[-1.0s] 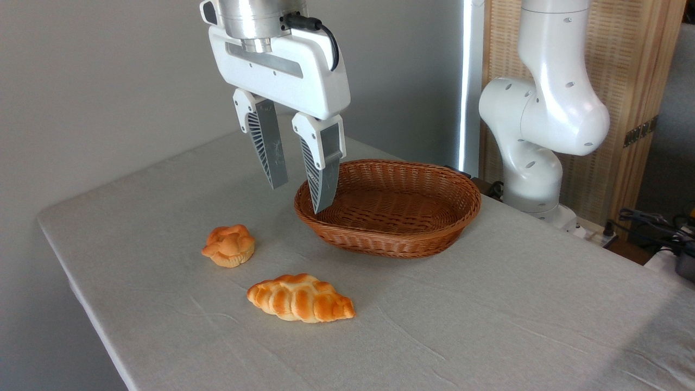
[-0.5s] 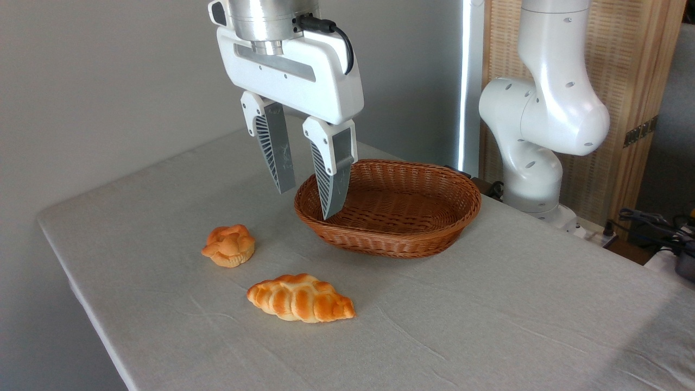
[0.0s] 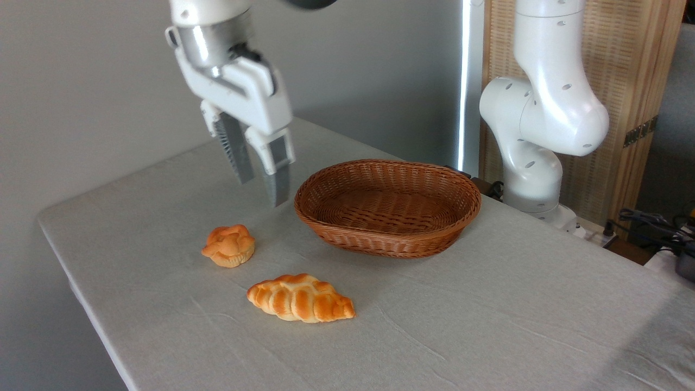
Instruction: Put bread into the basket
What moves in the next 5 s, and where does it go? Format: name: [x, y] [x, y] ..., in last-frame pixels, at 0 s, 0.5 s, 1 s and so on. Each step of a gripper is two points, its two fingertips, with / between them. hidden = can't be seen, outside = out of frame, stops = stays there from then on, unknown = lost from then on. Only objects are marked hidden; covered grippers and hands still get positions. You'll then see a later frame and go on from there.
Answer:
small round bread roll: [229, 247] [229, 246] [228, 245] [236, 241] [275, 216] [314, 192] [332, 192] [336, 209] stops
robot gripper: [245, 182]/[279, 205] [217, 214]/[238, 240] [228, 234]/[241, 257] [238, 236]/[244, 248] [275, 212]/[281, 223] [312, 188]/[319, 198] [326, 184]/[334, 196] [326, 193]/[335, 210] [278, 168]/[299, 192] [253, 173]/[287, 198] [261, 182]/[296, 206]

